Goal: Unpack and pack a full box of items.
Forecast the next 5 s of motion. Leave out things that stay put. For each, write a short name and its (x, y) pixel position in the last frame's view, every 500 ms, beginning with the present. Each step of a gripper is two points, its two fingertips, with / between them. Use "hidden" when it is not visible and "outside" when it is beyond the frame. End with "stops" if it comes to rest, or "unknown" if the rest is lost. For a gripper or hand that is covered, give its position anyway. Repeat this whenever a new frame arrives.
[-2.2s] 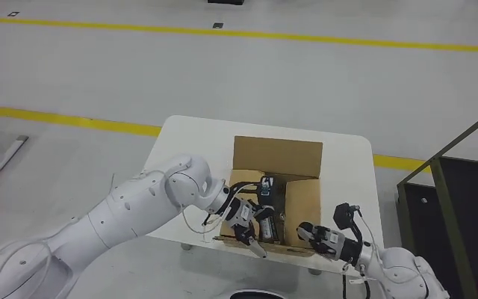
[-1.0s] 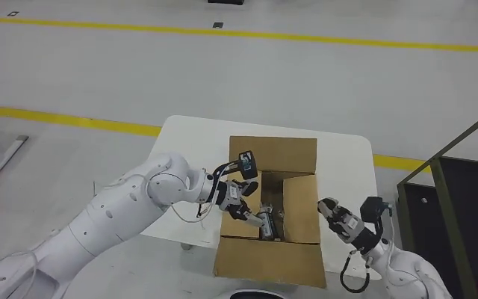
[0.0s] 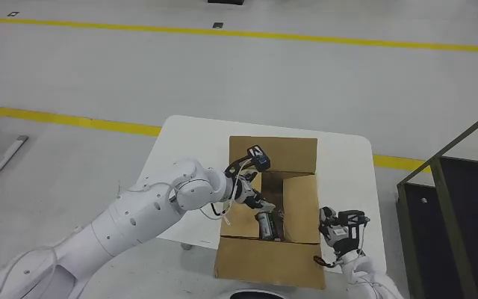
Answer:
cardboard box: (270, 209) (253, 207) (248, 206) (248, 204) (247, 203) (259, 202) (275, 200) (276, 201) (277, 202) (271, 202) (262, 202)
white spray bottle: (264, 223) (249, 221) hidden hidden hidden hidden (265, 212) (266, 213) (268, 214) (263, 215) (254, 215)
green-handled wrench: (272, 222) (258, 221) hidden hidden hidden hidden (273, 215) (275, 216) (276, 216) (272, 217) (264, 216)
round metal flange: (285, 215) (266, 215) hidden hidden hidden hidden (287, 209) (287, 210) (288, 211) hidden hidden
robot's left gripper: (251, 176)/(274, 210) (228, 176)/(255, 207) (228, 177)/(255, 209) (212, 184)/(237, 216) (211, 184)/(229, 206) (224, 185)/(226, 187) (236, 182)/(237, 183) (183, 180)/(215, 197) (178, 177)/(214, 199) (181, 161)/(220, 185) (213, 147)/(251, 180)
robot's right gripper: (319, 209)/(319, 209) (295, 211)/(295, 211) (303, 202)/(303, 202) (303, 201)/(303, 201) (301, 200)/(302, 200) (304, 195)/(305, 195) (316, 183)/(316, 183) (310, 190)/(311, 189) (329, 177)/(329, 177) (332, 192)/(332, 192) (302, 200)/(302, 200)

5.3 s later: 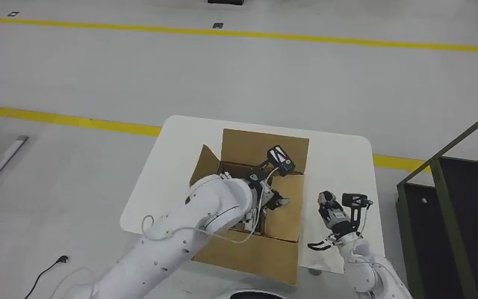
robot's left gripper: (260, 164)/(290, 204) (270, 182)/(297, 217) (264, 194)/(292, 205) (262, 201)/(288, 205) (267, 206)/(292, 206) (280, 197)/(300, 195) (309, 195)/(331, 205) (311, 208)/(339, 222) stops
robot's right gripper: (319, 193)/(319, 193) (339, 192)/(340, 193) (329, 195)/(329, 195) (310, 207)/(310, 207) (299, 208)/(299, 208) (298, 205)/(299, 204) (357, 187)/(358, 187) (372, 189)/(374, 190) (342, 191)/(346, 198) (336, 187)/(339, 194) (331, 194)/(332, 195)

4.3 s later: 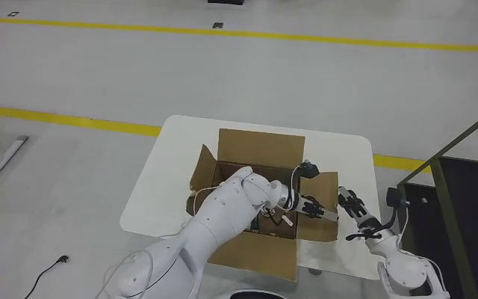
cardboard box: (255, 200) (258, 200) (260, 200) stops
white spray bottle: (246, 213) (249, 213) (251, 213) (255, 213) stops
green-handled wrench: (255, 215) (258, 214) (260, 214) (263, 214) stops
round metal flange: (268, 211) (269, 210) (271, 210) (274, 209) (277, 208) (278, 208) (278, 208) (278, 208) (276, 208) stops
robot's left gripper: (311, 206)/(339, 219) (312, 207)/(339, 220) (312, 203)/(339, 217) (290, 173)/(316, 187) (261, 174)/(291, 189) (242, 197)/(277, 211) (241, 197)/(276, 212) (241, 197)/(276, 212) (228, 201)/(264, 214) (227, 199)/(261, 213) (222, 198)/(255, 213)
robot's right gripper: (338, 186)/(341, 194) (333, 191)/(336, 196) (332, 196)/(332, 196) (340, 188)/(340, 188) (350, 165)/(366, 171) (349, 161)/(372, 163) (378, 168)/(378, 168) (342, 176)/(356, 182) (327, 187)/(337, 190) (331, 191)/(331, 191) (334, 192)/(334, 192)

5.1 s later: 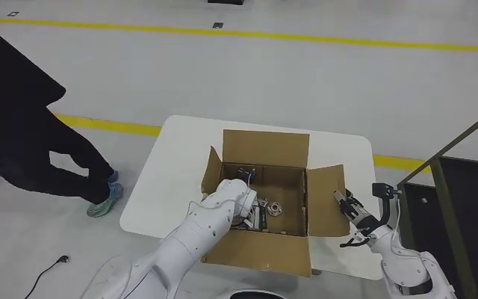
cardboard box: (264, 200) (263, 199) (262, 198) (262, 198) (262, 198) (265, 196) (277, 187) (279, 183) (283, 188) stops
clear plastic bottle: (237, 209) (237, 208) (238, 208) (238, 208) (239, 206) (245, 199) (255, 185) (258, 179) (252, 176) (214, 182) hidden
white spray bottle: (255, 213) (254, 213) (254, 213) (254, 213) (253, 213) (256, 211) (266, 200) (269, 195) (273, 200) stops
green-handled wrench: (264, 214) (263, 213) (262, 213) (262, 213) (262, 213) (264, 211) (274, 203) (276, 199) (280, 203) stops
round metal flange: (274, 209) (274, 209) (273, 208) (273, 208) (273, 208) (274, 206) (284, 199) (287, 196) (291, 200) stops
robot's left gripper: (222, 198)/(255, 213) (228, 200)/(243, 208) (218, 197)/(250, 214) (222, 200)/(246, 213) (230, 202)/(244, 209) (245, 188)/(259, 197) (252, 180)/(268, 189) (254, 174)/(272, 182) (246, 167)/(264, 176) (206, 165)/(224, 174) (184, 189)/(202, 197)
robot's right gripper: (334, 192)/(334, 192) (333, 192)/(333, 192) (333, 190)/(334, 190) (333, 190)/(333, 190) (331, 189)/(331, 189) (331, 189)/(331, 189) (350, 179)/(350, 179) (346, 182)/(346, 182) (353, 184)/(354, 184) stops

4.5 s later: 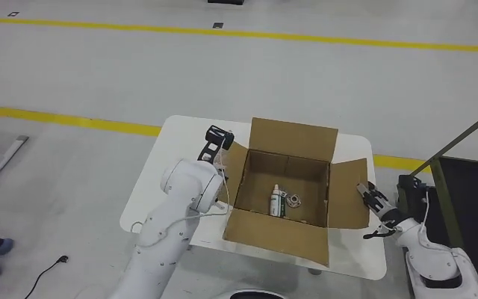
clear plastic bottle: (214, 182) hidden hidden hidden (198, 214) (199, 215) (199, 216) (199, 216) hidden hidden hidden
robot's left gripper: (206, 165)/(224, 174) (184, 189)/(202, 197) (178, 203)/(195, 209) (177, 204)/(194, 210) (185, 204)/(201, 211) (190, 204)/(205, 210) (185, 199)/(216, 212) (180, 188)/(218, 202) (197, 160)/(240, 182) (216, 158)/(251, 185) (221, 170)/(242, 184)
robot's right gripper: (357, 185)/(357, 185) (356, 186)/(356, 186) (357, 185)/(357, 185) (358, 182)/(358, 182) (356, 181)/(356, 182) (356, 183)/(356, 183) (354, 175)/(366, 178) (332, 171)/(352, 166) (307, 180)/(307, 180) (315, 184)/(315, 184) (319, 181)/(320, 181)

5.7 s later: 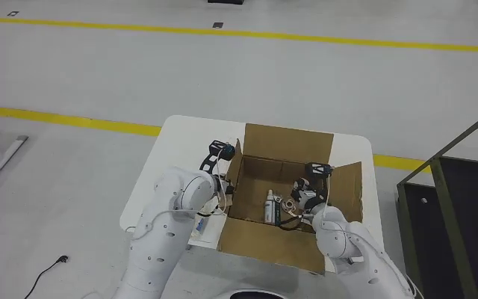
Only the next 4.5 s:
white spray bottle: (270, 207) (270, 207) (270, 207) (270, 207) (270, 207) (270, 206) (269, 191) hidden hidden hidden
robot's left gripper: (230, 184)/(230, 184) (222, 179)/(240, 186) (207, 174)/(245, 189) (205, 173)/(243, 187) (205, 171)/(243, 185) (204, 171)/(243, 184) (205, 170)/(243, 184) (209, 173)/(247, 187) (213, 174)/(251, 190) (213, 174)/(251, 190)
robot's right gripper: (293, 183)/(293, 183) (285, 187)/(286, 187) (264, 193)/(280, 194) (262, 198)/(278, 199) (258, 202)/(278, 202) (260, 204)/(273, 204) (262, 187)/(272, 188) (320, 160)/(327, 164) (375, 191)/(383, 198) (347, 218)/(357, 221)

